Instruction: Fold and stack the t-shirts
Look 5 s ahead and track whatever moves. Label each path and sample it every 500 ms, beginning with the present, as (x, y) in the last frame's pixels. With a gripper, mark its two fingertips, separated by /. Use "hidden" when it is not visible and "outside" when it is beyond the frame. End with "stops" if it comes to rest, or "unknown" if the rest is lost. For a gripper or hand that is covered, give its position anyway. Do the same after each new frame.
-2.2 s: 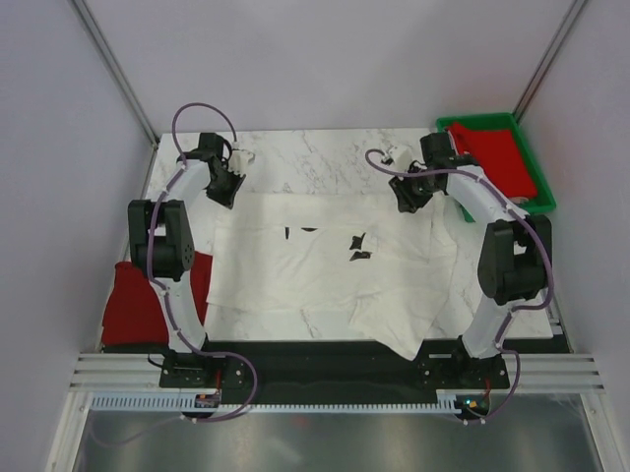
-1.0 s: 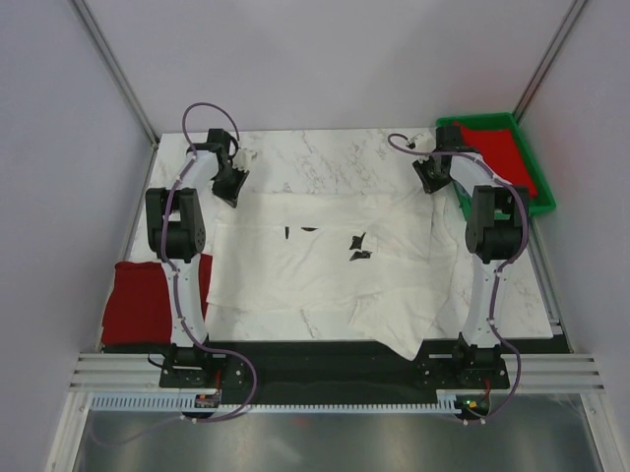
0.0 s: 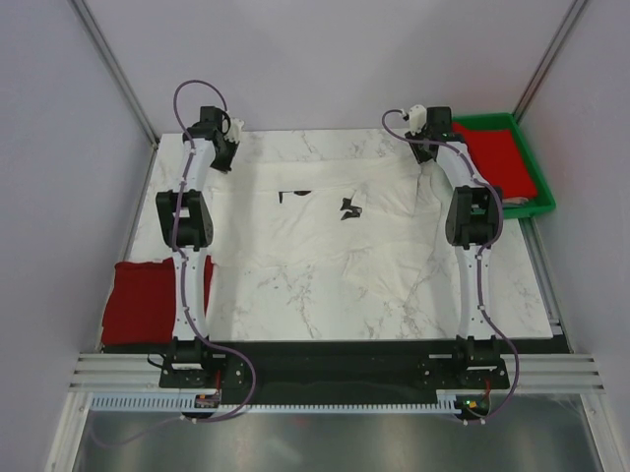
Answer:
robot's left gripper: (227, 172)/(227, 172) (193, 152)/(200, 154) (206, 241)/(209, 242) (207, 244)/(210, 245) (202, 247)/(205, 248) (200, 250)/(206, 252) (206, 250)/(211, 251) (208, 255)/(213, 256) (214, 256)/(214, 256) (216, 247)/(216, 247) (216, 221)/(216, 221)
robot's right gripper: (417, 157)/(423, 153) (423, 154)/(434, 144) (413, 282)/(416, 268) (407, 308)/(404, 293) (403, 310)/(400, 296) (399, 305)/(399, 305) (399, 304)/(399, 304) (399, 304)/(399, 304) (398, 302)/(398, 302) (403, 262)/(403, 262) (412, 212)/(412, 212)

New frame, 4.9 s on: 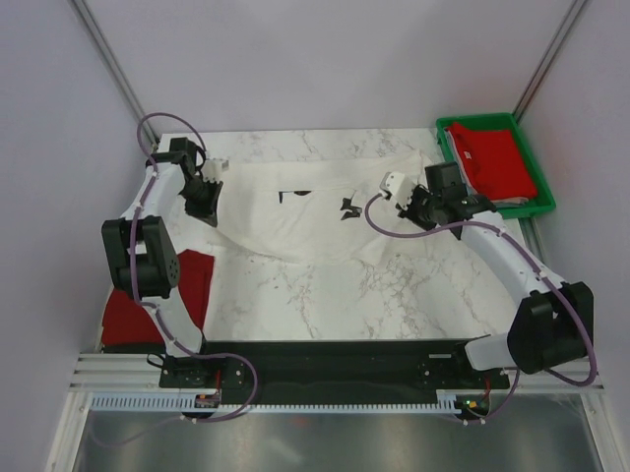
white t-shirt: (326, 207) (326, 200) (327, 193) stops
robot's left gripper: (216, 225)/(216, 225) (216, 198)/(216, 198) (217, 189)/(217, 189) (215, 185)/(216, 185) (219, 193)/(220, 193) (231, 213)/(231, 213) (229, 220)/(229, 220) (229, 220)/(229, 220) (229, 220)/(229, 220) (221, 206)/(230, 209) (215, 218)/(219, 225)
robot's right gripper: (412, 217)/(412, 217) (416, 175)/(416, 175) (410, 158)/(410, 158) (408, 153)/(411, 150) (395, 169)/(401, 161) (380, 195)/(385, 187) (371, 200)/(375, 192) (371, 197)/(372, 195) (367, 187)/(367, 187) (353, 155)/(359, 146) (368, 154)/(376, 145)

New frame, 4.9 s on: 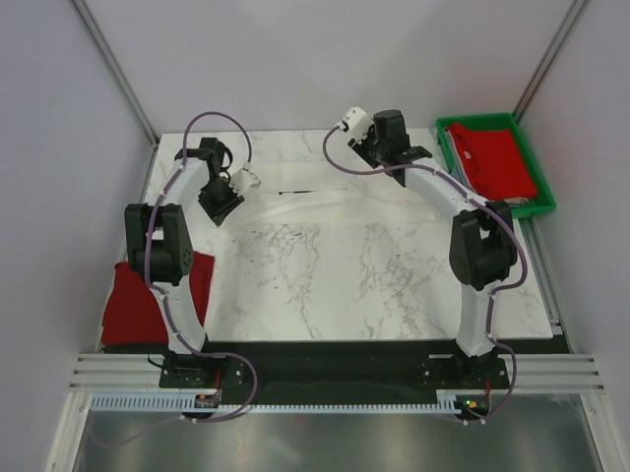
white t-shirt: (327, 193) (327, 193) (327, 193) (331, 204) (328, 221) (326, 224) (326, 226) (328, 228) (330, 230) stops
robot's left gripper: (214, 218)/(219, 224) (215, 218)/(220, 225) (220, 224)/(220, 224) (236, 255)/(236, 255) (257, 293)/(257, 293) (279, 288)/(280, 295) (277, 284)/(278, 287) (272, 295)/(273, 298) (289, 317)/(289, 320) (332, 312)/(333, 315) (323, 305)/(324, 309)
robot's right gripper: (367, 153)/(375, 143) (373, 176)/(381, 166) (378, 179)/(385, 169) (397, 182)/(404, 174) (393, 182)/(399, 175) (384, 169)/(391, 161) (407, 146)/(416, 139) (401, 181)/(410, 176) (392, 176)/(400, 170) (380, 164)/(388, 157) (385, 157)/(395, 151)

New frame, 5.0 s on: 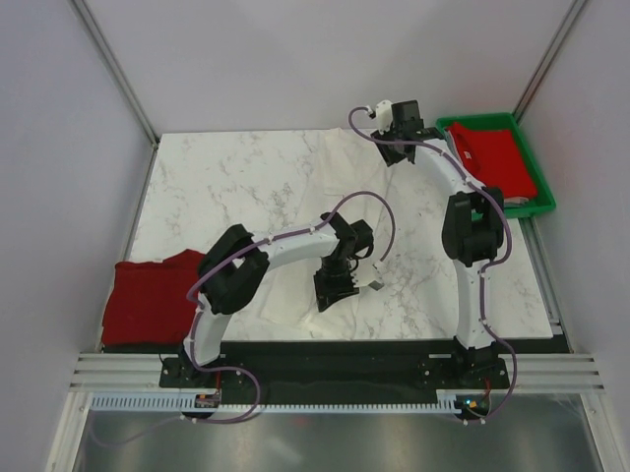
white t-shirt: (335, 232) (335, 232) (340, 228) (342, 226) (343, 225) (343, 225) (343, 225) (343, 225) (343, 220) (344, 202) (344, 192)
robot's left gripper: (322, 306)/(322, 310) (321, 309)/(321, 313) (343, 304)/(344, 308) (353, 290)/(354, 297) (306, 252)/(314, 263) (279, 290)/(295, 292) (289, 311)/(299, 310) (297, 321)/(304, 321) (304, 316)/(304, 316) (307, 260)/(307, 260) (311, 223)/(311, 223)
robot's right gripper: (385, 160)/(394, 153) (380, 181)/(389, 175) (376, 169)/(385, 163) (376, 164)/(386, 158) (392, 181)/(404, 178) (388, 292)/(402, 296) (380, 313)/(394, 317) (379, 315)/(387, 318) (381, 314)/(381, 314) (385, 251)/(385, 251) (381, 209)/(381, 209)

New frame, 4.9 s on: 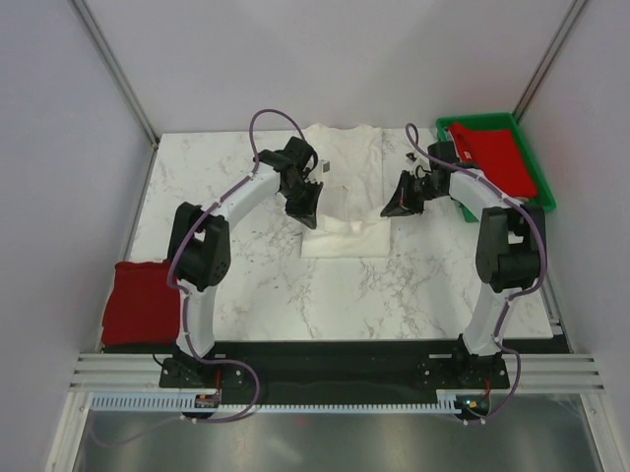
robot's left gripper: (314, 227)/(314, 227) (307, 215)/(307, 215) (292, 204)/(311, 209) (285, 238)/(307, 237) (302, 256)/(319, 250) (300, 250)/(314, 244) (301, 244)/(312, 239) (304, 244)/(309, 242) (306, 244)/(307, 244) (308, 243)/(308, 243) (314, 249)/(314, 249)
robot's right gripper: (382, 214)/(382, 214) (379, 204)/(379, 204) (372, 191)/(381, 196) (387, 219)/(397, 226) (380, 234)/(389, 241) (376, 241)/(384, 249) (375, 241)/(384, 248) (377, 245)/(384, 251) (377, 243)/(379, 245) (381, 259)/(381, 259) (390, 256)/(390, 256)

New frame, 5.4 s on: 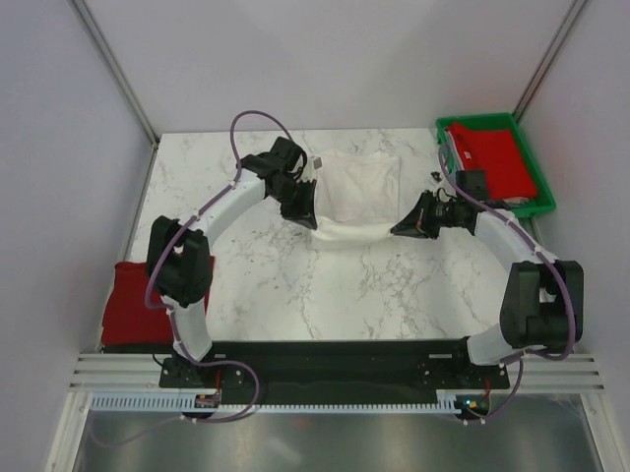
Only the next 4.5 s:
white t-shirt: (356, 200) (357, 190) (358, 182) (358, 182) (358, 182) (360, 183) (363, 184) (362, 195) (319, 232) (275, 270)
robot's left gripper: (315, 227)/(315, 227) (322, 178)/(322, 178) (312, 152)/(329, 154) (299, 148)/(317, 150) (298, 179)/(313, 173) (318, 185)/(330, 178) (334, 188)/(341, 183) (344, 193)/(344, 193) (309, 220)/(309, 220) (260, 257)/(260, 257)
robot's right gripper: (392, 231)/(392, 231) (395, 184)/(395, 184) (388, 148)/(394, 153) (389, 153)/(394, 157) (388, 181)/(395, 184) (390, 183)/(397, 186) (389, 186)/(396, 189) (391, 191)/(398, 194) (427, 157)/(434, 159) (426, 156)/(433, 158)

